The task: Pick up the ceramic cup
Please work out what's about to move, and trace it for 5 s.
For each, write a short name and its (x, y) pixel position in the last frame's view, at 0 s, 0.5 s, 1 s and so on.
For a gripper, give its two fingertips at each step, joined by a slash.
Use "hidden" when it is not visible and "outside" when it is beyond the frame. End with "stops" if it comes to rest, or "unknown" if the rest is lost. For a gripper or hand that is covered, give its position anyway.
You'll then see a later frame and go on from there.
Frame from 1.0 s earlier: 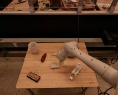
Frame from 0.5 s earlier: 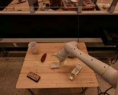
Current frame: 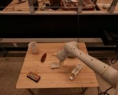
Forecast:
white cup: (33, 47) (33, 47) (33, 47) (33, 47) (33, 47) (33, 47) (33, 47) (33, 47) (33, 47) (32, 48) (31, 45)
robot's right gripper: (59, 66)/(52, 56) (59, 66)/(52, 56) (59, 66)/(52, 56) (52, 58)/(43, 50) (43, 46)/(33, 40) (42, 45)/(31, 40) (39, 47)/(29, 42) (40, 49)/(30, 44) (38, 50)/(31, 46) (36, 50)/(33, 49) (36, 46)/(34, 45)

